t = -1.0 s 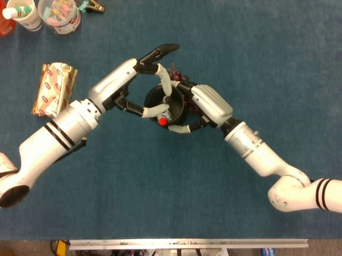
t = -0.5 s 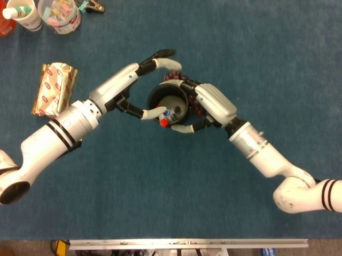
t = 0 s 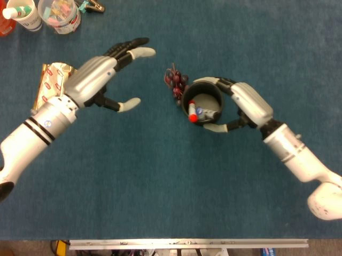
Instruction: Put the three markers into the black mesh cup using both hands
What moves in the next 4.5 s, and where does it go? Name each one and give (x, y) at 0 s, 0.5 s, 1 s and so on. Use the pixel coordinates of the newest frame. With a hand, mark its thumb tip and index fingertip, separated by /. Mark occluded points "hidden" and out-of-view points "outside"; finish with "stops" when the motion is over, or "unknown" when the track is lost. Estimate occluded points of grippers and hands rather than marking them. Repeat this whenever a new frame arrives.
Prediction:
black mesh cup: (203, 103) (200, 117) (186, 129) (189, 134) (188, 137) (190, 141) (193, 140) stops
red-capped marker: (192, 111) (193, 125) (179, 133) (179, 135) (178, 140) (180, 145) (185, 148) (191, 149) stops
blue-capped marker: (201, 113) (201, 124) (180, 126) (182, 131) (181, 135) (183, 141) (186, 139) (188, 135) stops
black-capped marker: (208, 114) (209, 123) (191, 122) (187, 126) (187, 128) (189, 132) (193, 129) (199, 129) stops
left robot hand: (140, 100)/(155, 53) (126, 97)/(141, 50) (123, 99)/(139, 54) (127, 104)/(143, 59) (129, 106)/(146, 62) (131, 107)/(148, 63) (133, 108)/(150, 64) (133, 109)/(151, 66) (111, 108)/(127, 65) (55, 106)/(59, 63)
right robot hand: (204, 125)/(194, 81) (203, 138)/(192, 95) (190, 149)/(179, 109) (194, 154)/(181, 114) (194, 156)/(180, 118) (196, 159)/(180, 123) (204, 158)/(186, 113) (222, 156)/(202, 108) (278, 124)/(268, 81) outside

